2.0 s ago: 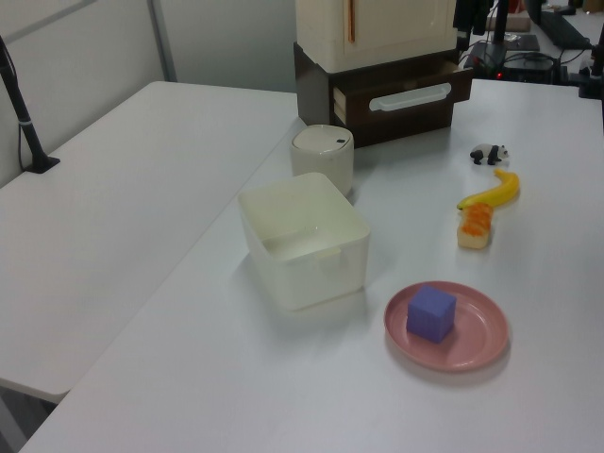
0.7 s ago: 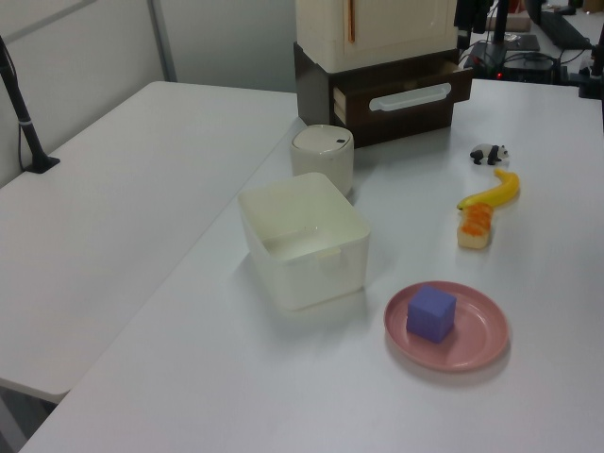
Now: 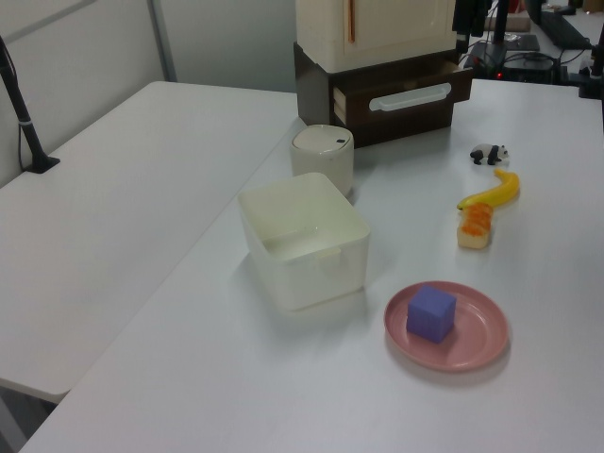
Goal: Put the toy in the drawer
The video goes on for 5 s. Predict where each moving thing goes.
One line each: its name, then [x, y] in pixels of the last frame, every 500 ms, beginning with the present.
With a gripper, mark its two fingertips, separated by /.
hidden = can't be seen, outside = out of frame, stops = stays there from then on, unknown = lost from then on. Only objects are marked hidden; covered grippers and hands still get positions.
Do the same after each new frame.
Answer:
toy panda: [489, 154] [489, 154] [489, 154] [489, 154] [489, 154] [489, 154] [488, 153] [486, 149] [477, 141] [442, 108] [422, 64]
gripper: [476, 36]/[461, 50] [486, 38]/[472, 57] [507, 73]/[496, 99] [508, 107]/[501, 134] [506, 124]/[502, 152] [507, 128]/[505, 156] [502, 134]/[500, 157] [502, 143]/[502, 152] [494, 139]/[493, 148] [459, 110]/[457, 119] [437, 68]/[432, 75]

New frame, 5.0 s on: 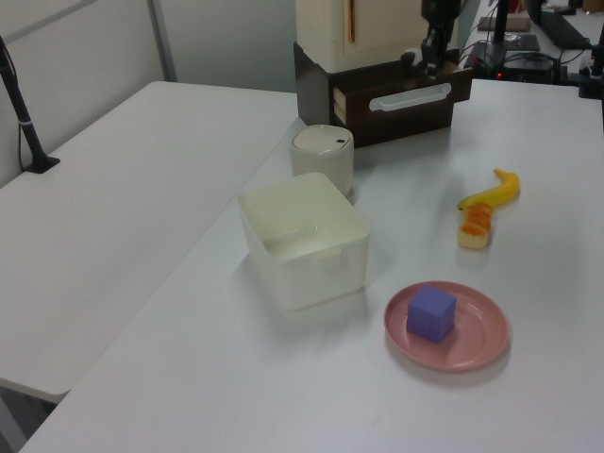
toy panda: [421, 61] [439, 44] [432, 36] [429, 40] [438, 57] [449, 67] stops
gripper: [438, 67]/[433, 74] [457, 50]/[450, 56] [446, 49]/[437, 54] [437, 56]/[428, 60] [446, 50]/[423, 60] [448, 46]/[421, 58] [452, 49]/[425, 63] [465, 57]/[439, 74] [479, 54]/[454, 73] [482, 52]/[462, 71] [476, 33]/[456, 46]

